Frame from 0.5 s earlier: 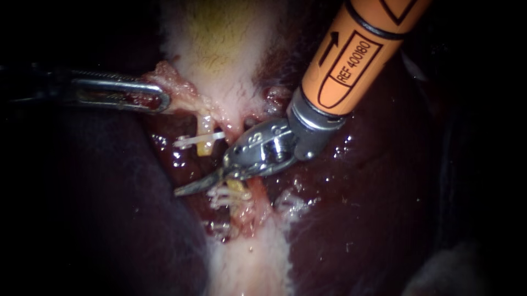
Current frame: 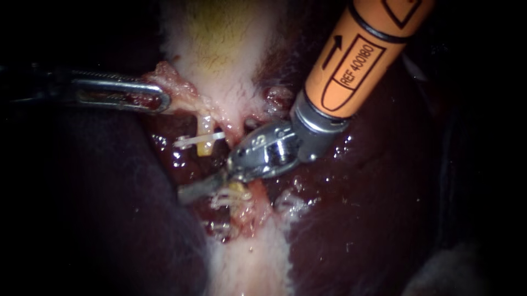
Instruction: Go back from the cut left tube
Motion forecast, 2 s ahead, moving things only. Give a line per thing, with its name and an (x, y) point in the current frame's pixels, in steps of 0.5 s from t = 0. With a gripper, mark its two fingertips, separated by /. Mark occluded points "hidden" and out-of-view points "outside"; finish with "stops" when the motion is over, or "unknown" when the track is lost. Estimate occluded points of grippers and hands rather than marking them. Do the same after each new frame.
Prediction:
yellow tube stump with white clip: (204, 133) (204, 133) (204, 133) (206, 133) (230, 137)
left gripper: (169, 100)/(166, 108) (169, 100)/(166, 108) (169, 100)/(166, 108) (171, 101)/(168, 109) (207, 106)/(203, 114)
right gripper: (178, 191)/(181, 203) (183, 176)/(194, 220) (273, 160)/(278, 208) (327, 153)/(331, 201) (328, 153)/(331, 201)

